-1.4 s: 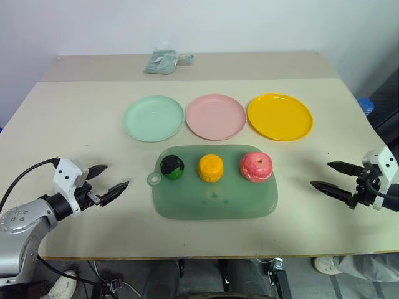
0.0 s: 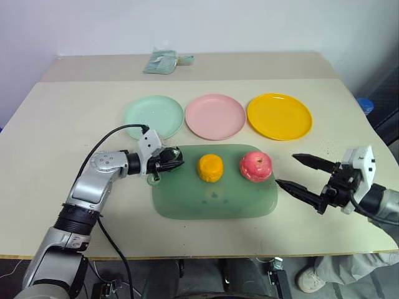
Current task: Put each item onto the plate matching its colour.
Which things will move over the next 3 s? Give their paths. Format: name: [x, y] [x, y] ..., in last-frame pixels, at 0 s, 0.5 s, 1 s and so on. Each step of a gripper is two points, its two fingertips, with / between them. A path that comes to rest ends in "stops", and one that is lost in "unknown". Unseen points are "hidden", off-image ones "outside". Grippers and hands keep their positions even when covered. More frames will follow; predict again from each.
green and black ball: [171, 159] [153, 139] [138, 128] [135, 125] [132, 127] stops
yellow round pastry: [211, 168] [210, 168] [209, 167] [232, 148] [266, 119] [272, 120] hidden
pink apple: [256, 166] [256, 166] [256, 166] [255, 166] [252, 165] [254, 165] [227, 118]
left gripper: [185, 161]/[178, 150] [172, 158]/[163, 142] [163, 168]/[150, 145] [175, 189]/[163, 161] [189, 191]/[176, 163] [191, 187]/[176, 159] [164, 167]/[144, 147]
right gripper: [275, 180]/[292, 155] [245, 173]/[261, 148] [208, 172]/[223, 147] [219, 151]/[234, 131] [249, 116]/[266, 101] [253, 160]/[265, 139] [222, 125]/[236, 109]

